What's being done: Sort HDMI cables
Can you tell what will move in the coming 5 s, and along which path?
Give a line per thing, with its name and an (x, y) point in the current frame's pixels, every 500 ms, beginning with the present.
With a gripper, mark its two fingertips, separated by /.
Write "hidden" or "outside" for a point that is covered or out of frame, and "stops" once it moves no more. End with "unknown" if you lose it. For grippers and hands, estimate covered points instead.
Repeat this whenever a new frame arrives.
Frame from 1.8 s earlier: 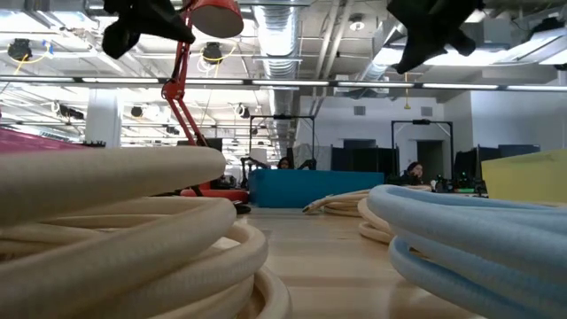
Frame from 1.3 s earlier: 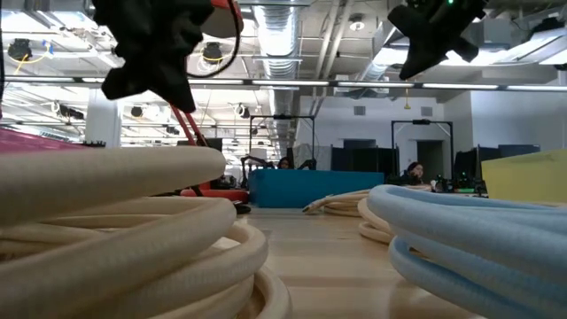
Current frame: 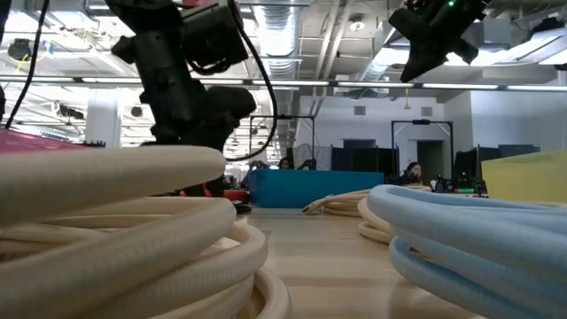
black coiled cable: (217, 207) (231, 207) (244, 161) (248, 76) (259, 34) (261, 28) (261, 28) (262, 28) (263, 26) (265, 24) (278, 41)
robot's left gripper: (202, 205)/(217, 199) (216, 216)/(227, 212) (253, 170)/(254, 169) (269, 63)/(269, 62) (276, 21)/(276, 19) (277, 17)/(278, 16) (277, 18)/(278, 16) (276, 22)/(276, 20) (276, 18)/(277, 16) (274, 25)/(278, 12) (273, 29)/(279, 9)
robot's right gripper: (401, 81)/(401, 81) (402, 81)/(402, 81) (400, 82)/(400, 82) (369, 48)/(369, 48) (342, 10)/(342, 10) (309, 17)/(311, 29) outside/(297, 9) (275, 2)/(278, 16) (282, 3)/(282, 3) (283, 1)/(283, 2) (294, 19)/(294, 19)

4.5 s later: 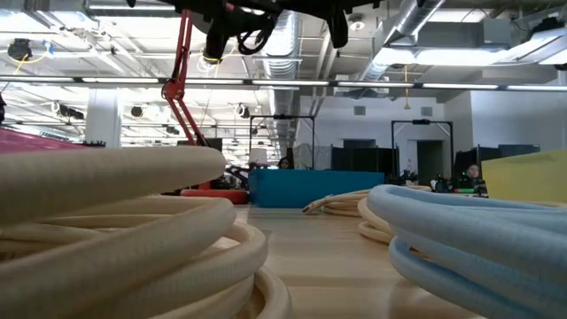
black coiled cable: (265, 24) (278, 41) (391, 46) (499, 49) (544, 49) (551, 67) (557, 101) (559, 147) hidden hidden hidden
robot's right gripper: (283, 1)/(283, 2) (294, 19)/(294, 19) (380, 33)/(380, 33) (481, 32)/(481, 32) (553, 36)/(553, 36) outside outside outside outside outside (529, 0)/(525, 31)

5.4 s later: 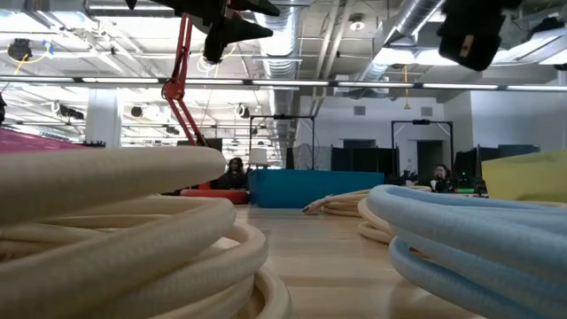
robot's left gripper: (272, 33)/(277, 15) (272, 33)/(277, 15) (271, 36)/(277, 18) (270, 39)/(276, 21) (270, 39)/(276, 21) (270, 39)/(276, 21) (269, 42)/(275, 24) (266, 48)/(273, 31) stops
robot's right gripper: (447, 17)/(442, 34) (407, 78)/(401, 86) (411, 151)/(400, 155) (424, 201)/(414, 199) (411, 208)/(409, 207) (374, 152)/(374, 152) (346, 63)/(346, 63) (360, 73)/(360, 73) (364, 122)/(363, 127) (378, 151)/(372, 157) (389, 166)/(382, 174)

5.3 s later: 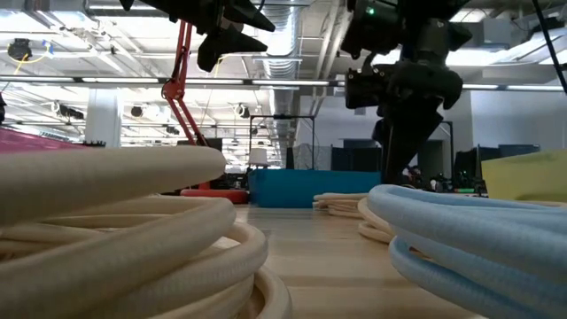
beige coiled cable: (372, 205) (372, 205) (375, 205) (361, 178) (334, 116) (322, 114) (310, 143) (296, 175) hidden hidden hidden
robot's left gripper: (266, 48)/(272, 31) (266, 49)/(272, 31) (264, 53)/(271, 36) (263, 54)/(270, 37) (263, 55)/(270, 38) (263, 55)/(270, 38) (263, 55)/(270, 39) (260, 61)/(267, 45) (257, 70)/(264, 55) (257, 70)/(264, 54) (260, 61)/(264, 42)
robot's right gripper: (388, 177)/(383, 184) (380, 208)/(376, 211) (373, 216)/(372, 216) (356, 181)/(356, 181) (329, 116)/(329, 116) (316, 117)/(316, 117) (302, 130)/(303, 130) (287, 177)/(287, 177) (277, 166)/(280, 166) (300, 108)/(304, 112) (348, 10)/(348, 15)

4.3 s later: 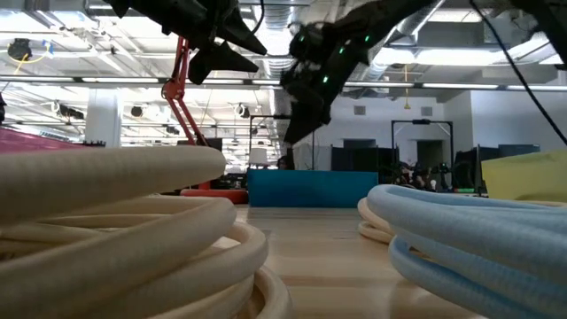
robot's left gripper: (257, 70)/(264, 54) (259, 64)/(265, 47) (262, 59)/(266, 41) (223, 49)/(223, 48) (169, 57)/(169, 56) (148, 114)/(148, 114) (138, 144)/(139, 143) (140, 158)/(144, 159) (154, 183)/(158, 187) (164, 192)/(167, 193) (148, 211)/(149, 213)
robot's right gripper: (285, 140)/(289, 142) (331, 47)/(331, 55) outside (399, 12)/(399, 12) (403, 8)/(403, 8) (412, 48)/(412, 48) stops

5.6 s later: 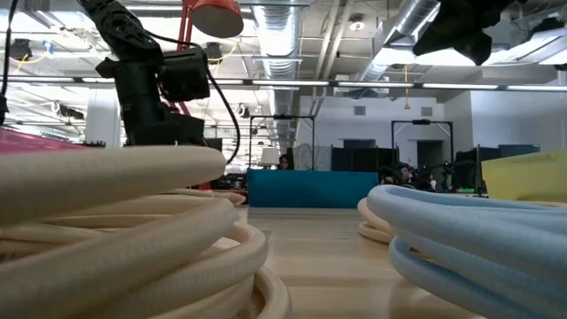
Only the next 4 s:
beige coiled cable: (193, 202) (215, 116) (240, 62) (268, 71) (290, 103) (305, 122) (309, 135) (307, 158) (301, 172)
robot's left gripper: (161, 204)/(161, 204) (191, 128)/(191, 128) (222, 67)/(222, 66) (258, 61)/(258, 60) (272, 102)/(272, 102) (275, 110)/(275, 110) (290, 115)/(290, 115) (286, 146)/(286, 146) (288, 137)/(296, 136)
robot's right gripper: (415, 52)/(415, 52) (414, 53)/(414, 53) (414, 53)/(414, 53) (416, 56)/(416, 56) (418, 58)/(418, 58) (417, 58)/(417, 58) (416, 60)/(416, 60) stops

